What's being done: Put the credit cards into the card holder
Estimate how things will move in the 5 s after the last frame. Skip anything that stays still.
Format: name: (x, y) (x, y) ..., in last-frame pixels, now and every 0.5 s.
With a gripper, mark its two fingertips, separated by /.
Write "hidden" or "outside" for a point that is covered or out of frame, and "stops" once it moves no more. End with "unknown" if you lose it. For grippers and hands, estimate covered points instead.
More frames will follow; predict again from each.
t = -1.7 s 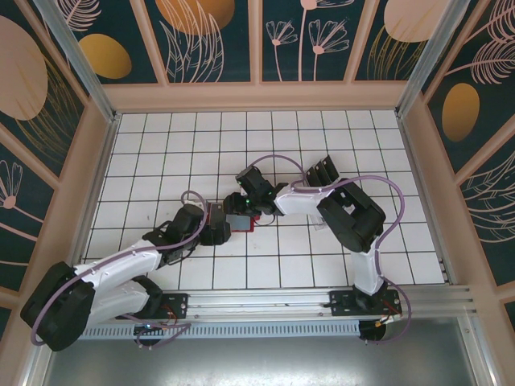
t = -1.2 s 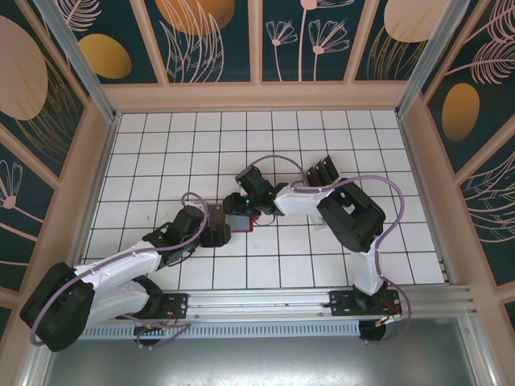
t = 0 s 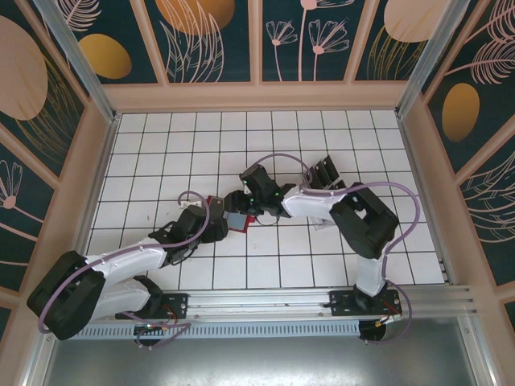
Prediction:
red card holder: (228, 215) (227, 214) (228, 214) (231, 214) (237, 213) stops
black credit card: hidden hidden hidden hidden hidden (322, 210) (321, 209) (321, 208) (320, 206) (318, 203) (313, 190)
robot's left gripper: (196, 227)/(222, 223) (189, 225)/(215, 220) (182, 227)/(210, 221) (181, 222)/(208, 215) (186, 213)/(213, 207) (189, 215)/(217, 209) (191, 213)/(218, 209) (192, 214)/(219, 209) stops
robot's right gripper: (227, 205)/(239, 207) (227, 205)/(239, 208) (240, 205)/(253, 207) (258, 212)/(259, 212) (269, 202)/(271, 202) (284, 179)/(297, 179) (318, 192)/(330, 193) (321, 200)/(332, 201) (322, 202)/(326, 203) (324, 202)/(324, 202) (320, 191)/(320, 191)

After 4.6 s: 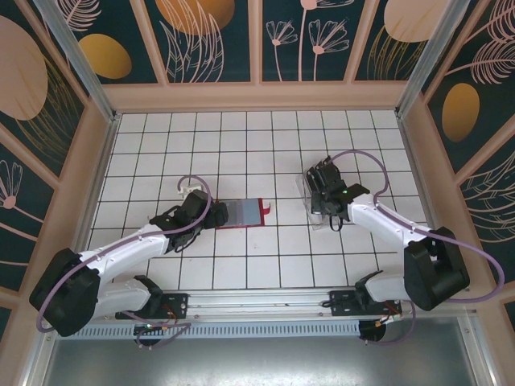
black credit card: (318, 203) (311, 187) (265, 200) (251, 208) (246, 211) (246, 211) (246, 211) (247, 211) (244, 206) (243, 199) (243, 200)
robot's right gripper: (324, 202)/(324, 202) (317, 187)/(317, 187) (269, 197)/(269, 197) (250, 204)/(250, 204) (252, 209)/(252, 209) (251, 208)/(251, 208) (251, 208)/(251, 208) (252, 208)/(252, 208) (250, 203)/(250, 203) (248, 196)/(248, 196) (247, 195)/(248, 195)

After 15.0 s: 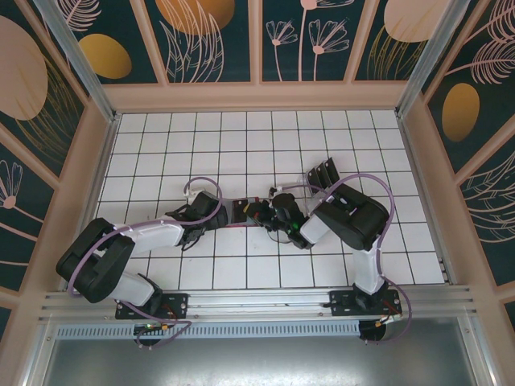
black credit card: (240, 211) (239, 211) (237, 211) (238, 211) (238, 211) (238, 211) (235, 212) (230, 214) (227, 215) stops
robot's left gripper: (192, 219)/(219, 214) (192, 219)/(219, 214) (192, 219)/(219, 214) (189, 221)/(216, 216) (181, 215)/(208, 208) (181, 220)/(208, 213) (181, 220)/(207, 214) (180, 220)/(207, 214) (181, 220)/(207, 214) (181, 216)/(208, 210) (180, 223)/(207, 218)
robot's right gripper: (246, 209)/(246, 209) (245, 210)/(245, 210) (242, 209)/(242, 209) (238, 206)/(244, 209) (242, 202)/(251, 204) (245, 206)/(252, 207) (242, 206)/(247, 207) (234, 209)/(238, 209) (229, 210)/(236, 210) (233, 213)/(240, 214) (234, 214)/(239, 214)

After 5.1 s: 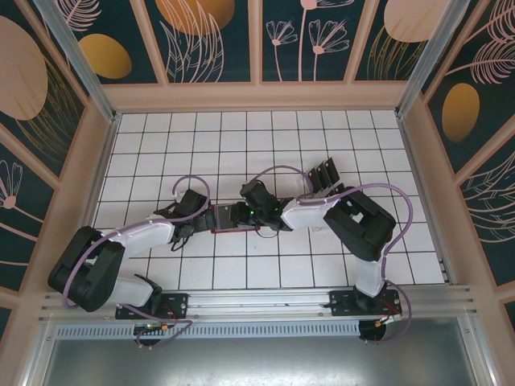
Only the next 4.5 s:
robot's left gripper: (180, 223)/(207, 218) (180, 223)/(207, 218) (180, 223)/(207, 218) (181, 223)/(207, 218) (180, 223)/(207, 218) (180, 219)/(207, 213) (177, 215)/(204, 207) (178, 215)/(205, 208) (194, 213)/(220, 207) (201, 213)/(225, 207)
robot's right gripper: (233, 215)/(238, 215) (227, 215)/(231, 216) (230, 216)/(236, 216) (232, 218)/(238, 219) (226, 220)/(231, 220) (225, 218)/(232, 218) (226, 210)/(233, 211) (225, 211)/(232, 212) (254, 209)/(266, 211) (261, 212)/(269, 213)

